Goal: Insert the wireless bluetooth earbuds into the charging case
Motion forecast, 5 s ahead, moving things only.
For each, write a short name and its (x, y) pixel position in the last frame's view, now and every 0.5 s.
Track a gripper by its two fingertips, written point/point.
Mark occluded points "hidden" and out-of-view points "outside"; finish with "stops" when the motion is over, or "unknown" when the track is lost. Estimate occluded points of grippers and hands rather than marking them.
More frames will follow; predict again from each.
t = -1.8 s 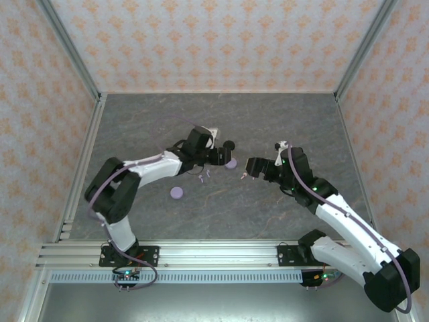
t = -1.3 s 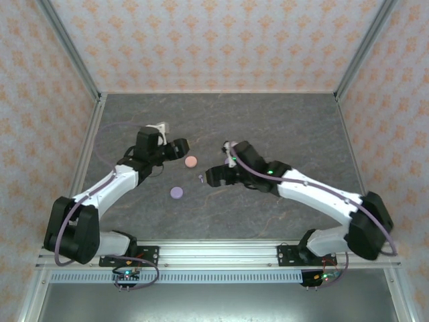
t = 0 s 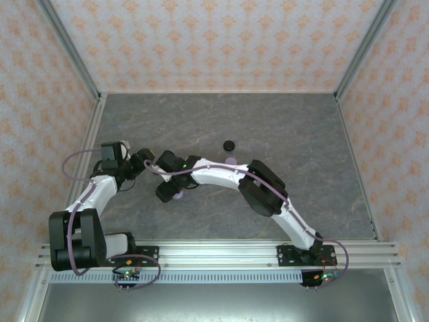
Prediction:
robot's right gripper: (163, 197)/(174, 186) (169, 205)/(179, 194) (166, 209)/(176, 197) (160, 210)/(170, 193) (167, 208)/(173, 196) (187, 202)/(194, 193) (213, 193)/(221, 188) (211, 199)/(223, 192) (206, 209)/(218, 202) (201, 210)/(212, 202) (202, 207)/(213, 189)

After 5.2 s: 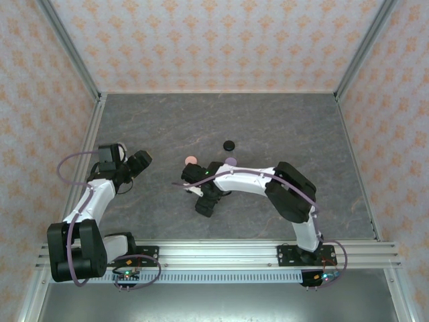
purple charging case: hidden hidden hidden (206, 176) hidden hidden hidden (209, 159) (209, 163) stops
robot's left gripper: (136, 170)/(148, 159) (136, 170)/(148, 159) (145, 171)/(157, 161) (161, 163)/(171, 157) (187, 151)/(194, 153) (207, 161)/(214, 164) (211, 163)/(214, 165) (208, 161)/(210, 163) (208, 168)/(210, 172) stops
robot's right gripper: (207, 210)/(216, 191) (207, 206)/(213, 192) (207, 202)/(211, 193) (207, 180)/(213, 170) (211, 166)/(215, 155) (211, 166)/(215, 155) (212, 166)/(216, 155) (216, 175)/(229, 148) (226, 173)/(241, 154) (217, 171)/(230, 155) (213, 164)/(227, 148)

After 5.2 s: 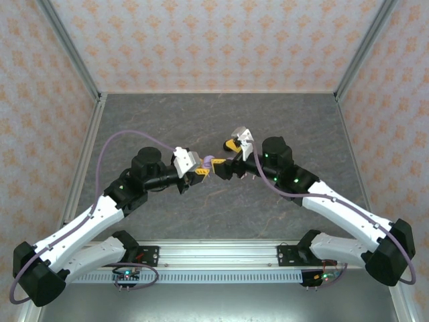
purple charging case: (208, 163) (202, 168) (195, 172) (190, 172) (190, 172) (190, 172) (190, 172) (193, 170) (200, 165) stops
robot's left gripper: (207, 166)/(209, 169) (206, 169)/(207, 173) (192, 177)/(194, 180) (191, 176)/(193, 179) (191, 176)/(193, 179) (190, 176)/(193, 179) (190, 176)/(193, 179) (192, 174)/(194, 177) (200, 169)/(202, 172) stops
robot's right gripper: (212, 161)/(226, 145) (216, 155)/(231, 142) (214, 162)/(226, 160) (203, 167)/(212, 166) (196, 172)/(203, 170) (198, 176)/(203, 174) (199, 177)/(202, 176) (208, 161)/(210, 160) (214, 145)/(216, 144) (201, 160)/(202, 158) (200, 161)/(202, 159)

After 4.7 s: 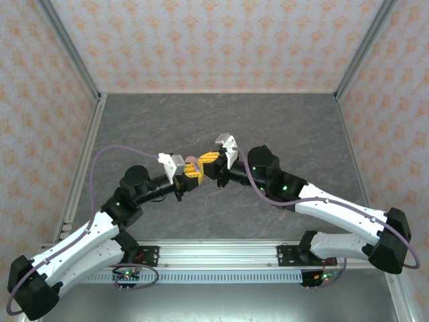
purple charging case: (200, 166) (201, 166) (201, 166) (200, 166) (194, 168) (191, 170) (193, 171) (194, 171) (198, 170) (202, 169) (205, 168)
purple earbud: hidden hidden hidden (198, 168) (192, 170) (189, 173) (191, 174) (192, 174) (196, 172) (200, 171) (203, 170)
robot's left gripper: (202, 169)/(204, 172) (202, 170)/(204, 173) (202, 170)/(204, 174) (200, 170)/(202, 173) (193, 171)/(195, 175) (191, 173)/(193, 177) (193, 175)/(194, 178) (194, 175)/(196, 178) (195, 175)/(197, 178) (201, 172)/(203, 175) (205, 171)/(207, 174)
robot's right gripper: (200, 161)/(201, 159) (200, 162)/(202, 160) (199, 169)/(204, 163) (214, 147)/(225, 139) (213, 158)/(223, 156) (203, 166)/(212, 165) (204, 170)/(209, 169) (205, 170)/(209, 169) (210, 164)/(212, 163) (221, 142)/(223, 141) (206, 157)/(208, 155)

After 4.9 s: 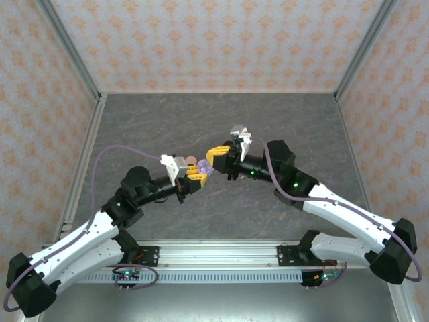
purple charging case: (205, 168) (205, 167) (206, 167) (206, 166) (206, 164) (206, 164) (207, 164) (208, 164) (209, 166) (209, 160) hidden
robot's left gripper: (205, 171)/(207, 174) (207, 171)/(208, 175) (207, 171)/(209, 174) (207, 168)/(208, 172) (207, 169)/(209, 172) (207, 168)/(209, 171) (207, 168)/(209, 171) (208, 169)/(209, 172) (208, 169)/(210, 172) (209, 164)/(211, 167) (213, 145)/(216, 146)
robot's right gripper: (208, 154)/(210, 152) (208, 160)/(209, 158) (208, 160)/(210, 158) (212, 161)/(213, 159) (209, 163)/(212, 160) (209, 159)/(217, 150) (209, 163)/(222, 151) (202, 169)/(208, 159) (207, 169)/(212, 158) (224, 153)/(241, 147) (247, 151)/(269, 154)

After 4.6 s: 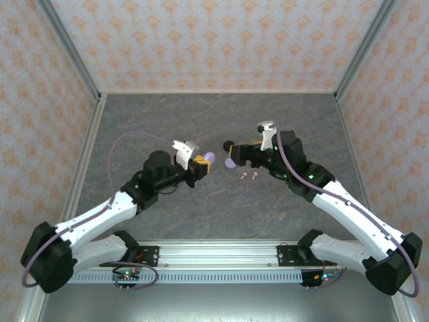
purple charging case: (209, 158) hidden hidden hidden hidden (216, 148) hidden (216, 148) (216, 148) (216, 148) hidden
pink charging case: hidden hidden hidden (191, 162) (191, 162) (191, 162) hidden hidden hidden hidden (201, 158)
robot's left gripper: (207, 160)/(210, 162) (214, 144)/(217, 144) (218, 146)/(220, 146) (214, 148)/(221, 149) (199, 134)/(211, 136) (154, 149)/(172, 145) (132, 153)/(153, 146) (132, 156)/(153, 150) (132, 156)/(154, 150) (136, 157)/(157, 152) (160, 146)/(175, 147)
robot's right gripper: (233, 148)/(253, 145) (248, 150)/(269, 154) (249, 152)/(270, 156) (250, 155)/(271, 159) (243, 160)/(264, 162) (205, 159)/(225, 156) (185, 158)/(205, 156) (185, 162)/(202, 160) (188, 163)/(200, 161) (194, 167)/(204, 163) (201, 163)/(208, 153)

